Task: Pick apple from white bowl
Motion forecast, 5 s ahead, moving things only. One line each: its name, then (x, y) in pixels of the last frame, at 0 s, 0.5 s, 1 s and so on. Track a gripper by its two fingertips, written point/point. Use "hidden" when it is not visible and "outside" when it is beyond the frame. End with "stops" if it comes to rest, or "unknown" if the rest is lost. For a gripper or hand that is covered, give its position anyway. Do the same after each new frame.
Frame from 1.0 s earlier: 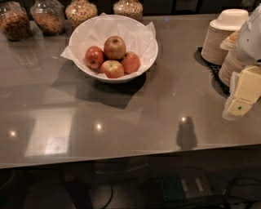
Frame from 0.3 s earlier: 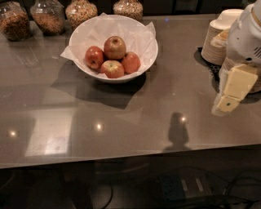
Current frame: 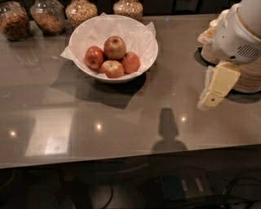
robot gripper: (202, 108)/(199, 40) (177, 93)/(176, 28) (158, 79)/(157, 18) (150, 69)/(143, 10) (149, 69)/(141, 10) (141, 63)/(131, 14) (133, 58)/(121, 17) (127, 54)/(113, 20) (123, 56)/(108, 21) (121, 58)/(106, 24) (121, 60)/(107, 28)

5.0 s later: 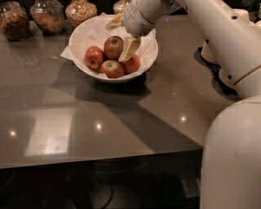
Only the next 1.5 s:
robot gripper: (121, 60)/(107, 28) (121, 62)/(107, 32) (119, 59)/(107, 33) (116, 56)/(106, 32)

